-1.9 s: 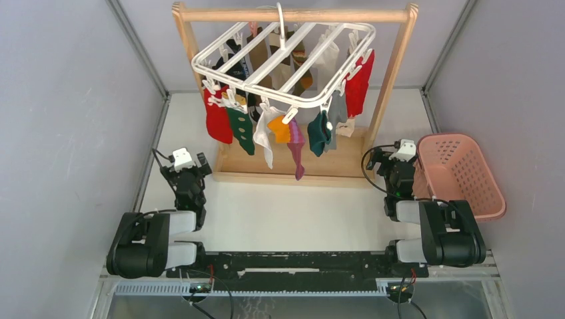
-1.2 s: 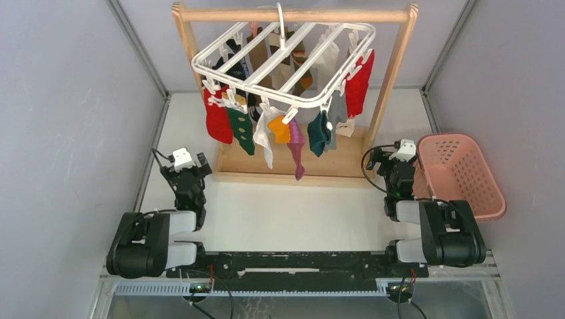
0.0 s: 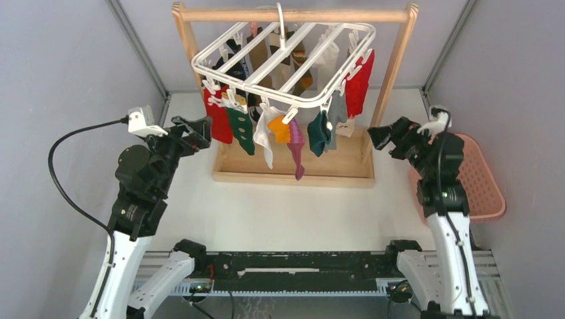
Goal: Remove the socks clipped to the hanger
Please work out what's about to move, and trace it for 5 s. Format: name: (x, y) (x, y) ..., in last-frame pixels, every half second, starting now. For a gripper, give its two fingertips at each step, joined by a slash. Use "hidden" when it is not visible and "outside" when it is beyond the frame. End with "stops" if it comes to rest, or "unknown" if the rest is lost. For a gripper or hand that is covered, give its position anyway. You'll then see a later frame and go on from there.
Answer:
robot's left gripper: (185, 124)/(209, 117) (204, 151)/(226, 143) (226, 176)/(234, 173) (235, 178)/(244, 175) (235, 177)/(245, 174) (236, 183)/(248, 179) (240, 178)/(252, 174) (243, 175)/(256, 172) (250, 172)/(262, 168) (243, 169)/(255, 165) (240, 178)/(248, 175)
robot's right gripper: (370, 129)/(390, 135) (355, 156)/(375, 160) (345, 174)/(360, 176) (342, 177)/(357, 178) (345, 181)/(361, 182) (341, 183)/(357, 185) (344, 181)/(359, 183) (350, 178)/(365, 181) (351, 170)/(366, 174) stops

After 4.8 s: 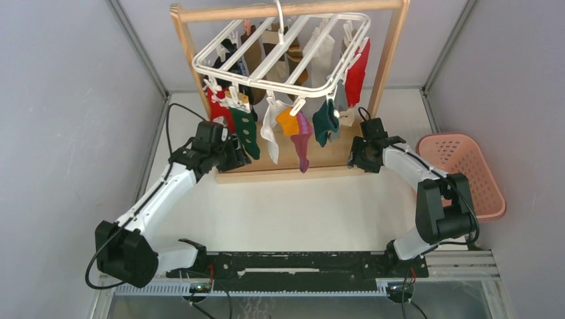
wooden stand: (290, 100) (290, 100) (290, 100) (290, 99) (289, 95) (287, 89) (286, 85) stops
white clip hanger: (282, 54) (282, 54) (282, 54) (281, 53) (279, 49) (277, 42) (275, 38) stops
pink plastic basket: (457, 178) (457, 178) (457, 178) (457, 178) (457, 178) (457, 178) (457, 178) (457, 178) (457, 178) (446, 185) (421, 191)
purple sock with orange cuff: (297, 134) (297, 134) (298, 133) (297, 132) (293, 127) (289, 119) (287, 114) stops
robot's left gripper: (238, 166)/(250, 162) (242, 188)/(249, 185) (243, 181)/(250, 178) (242, 177)/(249, 173) (240, 168)/(247, 164) (238, 159)/(246, 155) (236, 153)/(245, 148) (225, 159)/(245, 149) (225, 163)/(245, 155) stops
robot's right gripper: (350, 167)/(365, 170) (346, 170)/(362, 173) (347, 170)/(363, 173) (348, 170)/(364, 173) (346, 168)/(361, 171) (342, 162)/(358, 165) (344, 156)/(360, 160) (385, 143)/(406, 151) (412, 151)/(433, 163) (407, 164)/(424, 173) (401, 169)/(401, 169)

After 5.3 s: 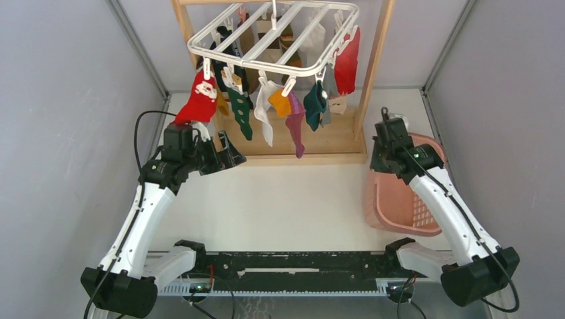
pink plastic basket: (407, 186) (342, 180) (294, 183) (285, 188) stops
purple sock with orange cuff: (290, 118) (288, 110) (282, 109) (295, 116) (291, 114) (290, 112) (283, 108) (285, 110) (287, 112) (284, 119) (285, 117)
robot's left gripper: (224, 165)/(244, 159) (222, 166)/(242, 160) (220, 170)/(241, 164) (218, 173)/(238, 165) (217, 159)/(236, 153) (248, 144)/(266, 141) (257, 143)/(277, 141) (282, 140)/(305, 140) (283, 124)/(295, 123) (281, 125)/(283, 126) (271, 139)/(280, 139)
robot's right gripper: (376, 165)/(377, 165) (307, 195)/(308, 194) (269, 215)/(270, 212) (266, 220)/(270, 193) (300, 165)/(320, 150) (306, 134)/(322, 126) (301, 127)/(313, 120) (324, 130)/(336, 123) (325, 141)/(335, 135) (300, 140)/(307, 136) (290, 124)/(299, 121)

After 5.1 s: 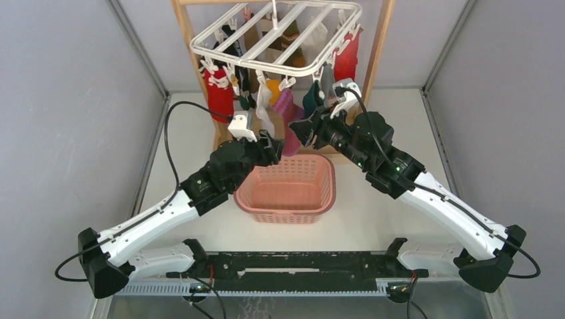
robot's left gripper: (268, 140)/(284, 141) (274, 142)/(298, 145) (280, 145)/(304, 147) (287, 142)/(311, 144) (297, 142)/(297, 142) (276, 146)/(301, 148) (277, 151)/(302, 153) (284, 148)/(309, 152) (300, 135)/(300, 135) (285, 136)/(285, 136) (281, 144)/(281, 144)
robot's right gripper: (290, 124)/(300, 120) (298, 125)/(313, 120) (309, 138)/(322, 133) (316, 142)/(330, 138) (320, 145)/(332, 141) (315, 149)/(328, 145) (313, 150)/(326, 146) (315, 150)/(328, 146) (323, 153)/(337, 149) (308, 159)/(320, 152) (299, 132)/(314, 124)

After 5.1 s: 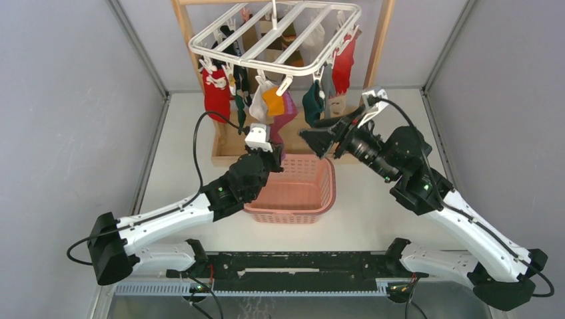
purple sock with orange cuff: (279, 115) (276, 119) (275, 122) (275, 125) stops
robot's left gripper: (281, 144)/(281, 144) (277, 145)/(277, 145) (277, 150)/(277, 150) (279, 155)/(279, 155) (281, 157)/(281, 157) (282, 162)/(282, 162) stops
robot's right gripper: (300, 130)/(314, 121) (290, 107)/(301, 96) (283, 102)/(296, 93) (284, 93)/(298, 86) (279, 88)/(295, 84) (276, 78)/(292, 75) (274, 84)/(291, 81) (277, 81)/(291, 79) (279, 82)/(290, 81) (282, 83)/(287, 82) (283, 82)/(288, 81)

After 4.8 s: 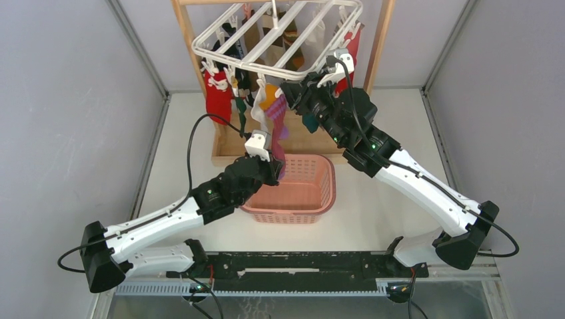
purple sock with orange cuff: (277, 127) (277, 127) (277, 127) (276, 140) (274, 153) (272, 165) (268, 173) (268, 188) (278, 195) (284, 199) (284, 199)
robot's left gripper: (282, 162)/(282, 162) (282, 163)/(282, 163) (282, 163)/(282, 163) (282, 162)/(282, 162) (282, 164)/(282, 164) (277, 167)/(277, 167) (271, 171)/(271, 171) (273, 171)/(273, 171) (280, 173)/(290, 176) (273, 169)/(296, 175) (275, 164)/(298, 170)
robot's right gripper: (283, 82)/(288, 81) (282, 82)/(292, 81) (285, 83)/(292, 82) (289, 82)/(289, 82) (289, 82)/(289, 82) (286, 87)/(294, 86) (286, 100)/(302, 97) (303, 122)/(319, 118) (310, 140)/(327, 136) (315, 147)/(332, 143) (318, 146)/(334, 142)

